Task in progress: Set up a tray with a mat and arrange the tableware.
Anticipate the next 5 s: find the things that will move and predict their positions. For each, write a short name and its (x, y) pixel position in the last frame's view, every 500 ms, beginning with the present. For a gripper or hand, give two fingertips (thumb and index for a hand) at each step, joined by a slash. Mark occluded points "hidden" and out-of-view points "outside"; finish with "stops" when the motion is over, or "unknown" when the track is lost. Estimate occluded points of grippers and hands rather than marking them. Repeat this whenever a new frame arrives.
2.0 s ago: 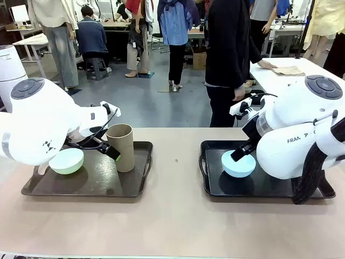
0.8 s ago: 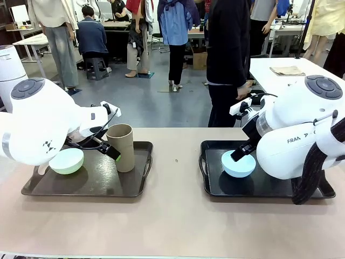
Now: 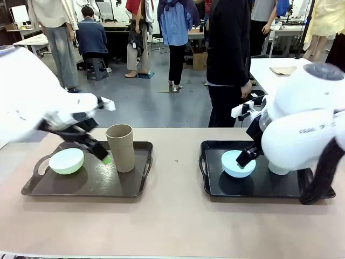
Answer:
beige cloth mat: (287, 71) (287, 71) (286, 64) (281, 51) (263, 41) (237, 48) (217, 56) (235, 65) (238, 78) (237, 92) (255, 92)
hand on the left: (251, 91)/(245, 97) (256, 79)/(251, 83) (271, 67)/(271, 72) (277, 54)/(280, 59) (260, 47)/(263, 52) (227, 52)/(229, 57) (205, 62)/(207, 67) (220, 64)/(220, 72) (231, 68)/(231, 75) (242, 72)/(243, 77) (264, 69)/(266, 73)
hand on the right: outside (269, 64)/(275, 65) (275, 56)/(284, 55) (278, 44)/(286, 41) (266, 32)/(272, 32) (244, 32)/(247, 41) (223, 37)/(226, 45) (246, 48)/(250, 55) (250, 57)/(253, 64) (250, 66)/(251, 73) (261, 67)/(267, 76)
robot's left gripper: (110, 162)/(95, 151) (53, 170)/(36, 163) (71, 163)/(56, 158) (46, 149)/(46, 159) (32, 122)/(39, 142) (20, 119)/(32, 142) stops
robot's right gripper: (258, 152)/(239, 165) (310, 176)/(283, 183) (295, 175)/(275, 180) (329, 176)/(330, 172) (343, 163)/outside outside stops

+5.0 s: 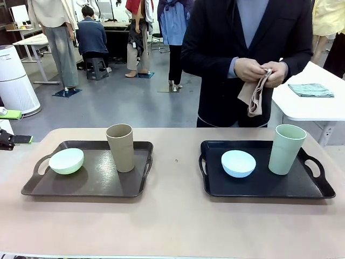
beige cloth mat: (255, 92) (267, 94) (264, 92) (260, 89) (255, 86) (249, 84) (241, 80) (232, 84) (241, 82) (246, 79) (238, 72)
hand on the left: (264, 69)/(266, 73) (275, 70)/(278, 74) (274, 65)/(275, 70) (265, 59)/(266, 64) (241, 53)/(241, 57) (227, 42)/(226, 48) (235, 25)/(234, 30) (250, 29)/(249, 34) (248, 31)/(247, 36) (224, 35)/(223, 40) (192, 27)/(190, 31)
hand on the right: (261, 67)/(267, 76) (275, 69)/(279, 78) (276, 65)/(278, 73) (278, 61)/(277, 68) (290, 61)/(287, 67) (298, 73)/(296, 79) (281, 90)/(279, 95) (257, 45)/(255, 52) (255, 35)/(257, 41) (279, 28)/(277, 33) (286, 24)/(283, 29)
robot's left gripper: (21, 117)/(32, 140) (21, 117)/(32, 140) (21, 117)/(32, 140) (22, 115)/(32, 137) (32, 106)/(37, 123) (102, 91)/(93, 89) (118, 96)/(105, 90) (177, 107)/(148, 98) (183, 111)/(154, 101) (183, 123)/(155, 115) (192, 124)/(164, 115)
robot's right gripper: outside outside outside outside outside outside outside (324, 147)/outside (325, 145)/outside (304, 129)/(324, 142) (300, 125)/(318, 137)

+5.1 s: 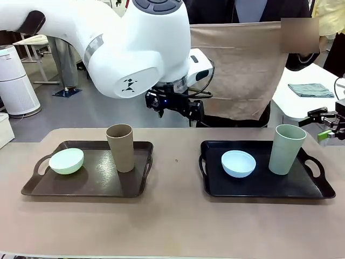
beige cloth mat: (236, 70) (246, 73) (247, 69) (247, 66) (248, 76) (249, 86) (248, 85) (255, 75) (260, 77) (258, 84) (255, 84)
hand on the left: (186, 25)/(184, 29) (205, 16)/(201, 21) (209, 9)/(208, 14) (212, 2)/(214, 6) (225, 26)/(226, 32) (238, 51)/(237, 57) (258, 81)/(249, 85) (250, 83)/(244, 86) (241, 74)/(236, 78) (229, 67)/(226, 71) (213, 61)/(215, 67)
hand on the right: (286, 23)/(284, 29) (296, 30)/(293, 36) (295, 33)/(292, 39) (294, 36)/(292, 42) (289, 29)/(285, 34) (284, 23)/(279, 27) (266, 25)/(260, 29) (283, 17)/(277, 21) (300, 18)/(295, 22) (299, 20)/(295, 25) (304, 22)/(299, 27)
robot's left gripper: (191, 123)/(163, 115) (194, 146)/(166, 142) (237, 142)/(208, 146) (238, 144)/(209, 148) (239, 153)/(210, 155) (236, 147)/(209, 149) (235, 148)/(208, 151) (236, 158)/(210, 159) (237, 158)/(213, 159) (233, 163)/(215, 164) (227, 165)/(222, 165)
robot's right gripper: (300, 125)/(318, 137) (291, 133)/(306, 145) (290, 142)/(304, 155) (290, 142)/(304, 156) (285, 142)/(299, 155) (284, 147)/(299, 160) (284, 151)/(300, 164) (277, 150)/(293, 165) (273, 151)/(289, 165) (274, 157)/(278, 161) (274, 155)/(281, 163)

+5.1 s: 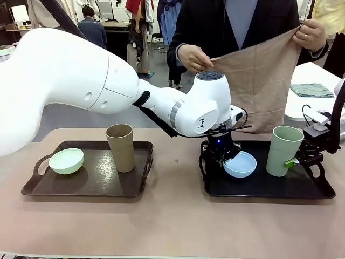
light blue bowl: (239, 164) (241, 159) (246, 137) (248, 117) (248, 117) (248, 117) (248, 117) (248, 117) (248, 117) (247, 118) (247, 119)
tall green cup: (284, 151) (287, 149) (301, 138) (321, 114) stops
beige cloth mat: (254, 84) (249, 74) (253, 72) (253, 100) (259, 136) (267, 155) (269, 171) (270, 178) stops
hand on the left: (210, 60)/(213, 66) (205, 38)/(204, 45) (198, 28)/(197, 35) (204, 72)/(202, 78) (210, 129)/(209, 137) (213, 161)/(211, 174) (216, 170)/(212, 188) (209, 154)/(206, 170) (196, 113)/(198, 119) (204, 109)/(206, 113) (217, 115)/(219, 120)
hand on the right: (305, 22)/(300, 28) (304, 19)/(303, 25) (307, 18)/(308, 24) (314, 58)/(314, 65) (319, 122)/(320, 131) (335, 163)/(337, 174) (337, 173)/(342, 189) (330, 157)/(332, 170) (305, 112)/(301, 114) (287, 111)/(286, 112) (272, 121)/(275, 125)
robot's left gripper: (226, 165)/(223, 166) (225, 165)/(224, 165) (228, 142)/(227, 142) (227, 118)/(225, 118) (229, 120)/(228, 120) stops
robot's right gripper: (275, 159)/(277, 160) (272, 154)/(284, 165) (286, 141)/(301, 154) (307, 112)/(325, 129) stops

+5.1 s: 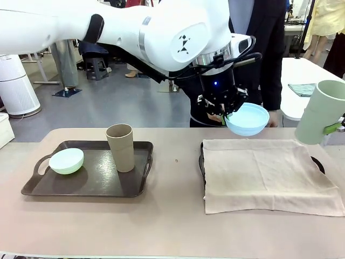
light blue bowl: (246, 119) (241, 148) (241, 153) (241, 162) (236, 165) stops
tall green cup: (321, 112) (295, 146) (295, 146) (292, 153) stops
teal cloth mat: (311, 90) (311, 90) (311, 90) (311, 90) (311, 90) (311, 90) (300, 84) (290, 78) (279, 72) (268, 66) (251, 61)
hand on the left: (219, 117)/(221, 121) (251, 106)/(254, 112) (276, 96)/(277, 100) (286, 88)/(288, 93) (302, 89)/(301, 95) (321, 91)/(318, 98) (308, 83)/(304, 90) (294, 75)/(291, 82) (280, 67)/(277, 74) (266, 59)/(264, 66) (246, 52)/(244, 59)
hand on the right: (269, 123)/(273, 127) (258, 113)/(259, 118) (273, 88)/(277, 94) (280, 81)/(286, 85) (284, 74)/(288, 77) outside outside outside outside outside (258, 50)/(255, 58)
robot's left gripper: (228, 123)/(226, 123) (226, 150)/(224, 150) (225, 155)/(224, 155) (229, 163)/(221, 164) (229, 166)/(215, 166) (230, 166)/(210, 166) (227, 157)/(207, 157) (202, 143)/(178, 141) (165, 121)/(140, 118) (177, 126)/(151, 122) (177, 124)/(151, 120)
robot's right gripper: (305, 115)/(323, 132) (282, 146)/(295, 161) (281, 146)/(295, 161) (279, 153)/(294, 168) (279, 151)/(296, 168) (280, 150)/(297, 167) (295, 152)/(311, 168) (336, 140)/outside (344, 135)/outside (344, 135)/outside outside

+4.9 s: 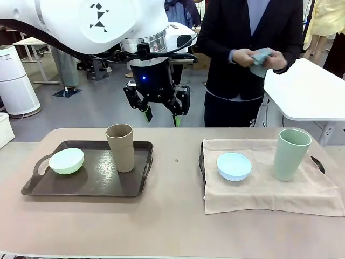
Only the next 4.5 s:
teal cloth mat: (260, 62) (219, 58) (182, 57) (147, 59) (118, 67) (105, 75) (100, 80) (99, 84) (96, 85) (94, 84)
hand on the left: (256, 53)/(253, 60) (212, 47)/(210, 54) (177, 47)/(174, 53) (143, 53)/(139, 59) (113, 62)/(109, 68) (97, 69)/(95, 77) (87, 75)/(90, 85) (83, 80)/(89, 90) (79, 80)/(86, 91) (76, 77)/(84, 89)
hand on the right: (267, 51)/(265, 59) (220, 46)/(216, 54) (179, 44)/(172, 52) (143, 50)/(137, 58) (113, 59)/(108, 69) (102, 63)/(97, 74) (98, 64)/(93, 75) (97, 66)/(92, 78) (95, 66)/(89, 78) (93, 64)/(86, 76)
robot's left gripper: (177, 124)/(151, 120) (177, 124)/(151, 120) (145, 106)/(119, 104) (117, 92)/(91, 95) (104, 72)/(87, 91) (87, 106)/(79, 130) (67, 87)/(65, 113) (15, 77)/(23, 107) (30, 78)/(35, 107) (28, 78)/(34, 107)
robot's right gripper: outside (343, 137)/outside outside outside outside outside outside outside outside outside

